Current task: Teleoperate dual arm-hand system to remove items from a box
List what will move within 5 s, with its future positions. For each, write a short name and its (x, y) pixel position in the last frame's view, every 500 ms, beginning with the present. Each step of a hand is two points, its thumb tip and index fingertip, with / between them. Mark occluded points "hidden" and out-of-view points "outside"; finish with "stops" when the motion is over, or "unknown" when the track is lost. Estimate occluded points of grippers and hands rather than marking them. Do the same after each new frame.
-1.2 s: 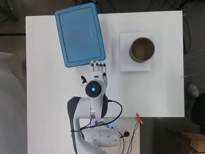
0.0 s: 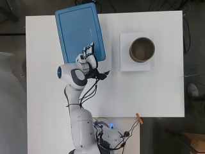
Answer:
blue plastic lid: (80, 35) (80, 35) (80, 34) (79, 31) (78, 24) (69, 18) (48, 11) (28, 5) (23, 4) stops
five-fingered robot hand: (80, 62)/(84, 50) (81, 62)/(85, 53) (80, 61)/(84, 53) (78, 53)/(80, 44) (78, 43)/(82, 32) (78, 38)/(84, 26) (77, 39)/(84, 29) (76, 41)/(85, 31) (75, 39)/(82, 30) (74, 37)/(78, 28) (74, 37)/(76, 28)

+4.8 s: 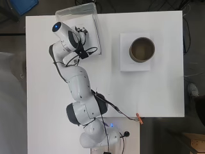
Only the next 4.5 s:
red snack packet: hidden hidden hidden (125, 58) (140, 60) (153, 63) (146, 49) (140, 46) stops
five-fingered robot hand: (74, 36)/(76, 28) (73, 37)/(76, 29) (78, 36)/(81, 28) (117, 55)/(120, 48) (140, 62)/(145, 55) (152, 64)/(157, 60) (146, 52)/(152, 45) (130, 47)/(138, 37) (105, 44)/(114, 33) (91, 51)/(98, 39)

